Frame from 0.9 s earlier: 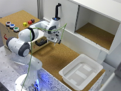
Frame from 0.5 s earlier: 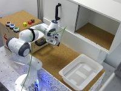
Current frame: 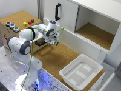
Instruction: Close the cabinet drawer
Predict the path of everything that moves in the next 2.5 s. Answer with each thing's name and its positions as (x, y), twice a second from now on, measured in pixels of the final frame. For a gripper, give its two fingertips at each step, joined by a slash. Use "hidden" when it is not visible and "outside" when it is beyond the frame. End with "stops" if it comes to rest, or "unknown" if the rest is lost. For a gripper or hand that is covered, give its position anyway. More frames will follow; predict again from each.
wooden drawer with black handle: (36, 41) (35, 40) (34, 39) (31, 36) (29, 35) (28, 33)
gripper: (53, 43)/(50, 42) (49, 41)/(49, 41) (48, 39)/(48, 39) (45, 36)/(45, 36) (42, 34)/(42, 34) (40, 31)/(40, 31)

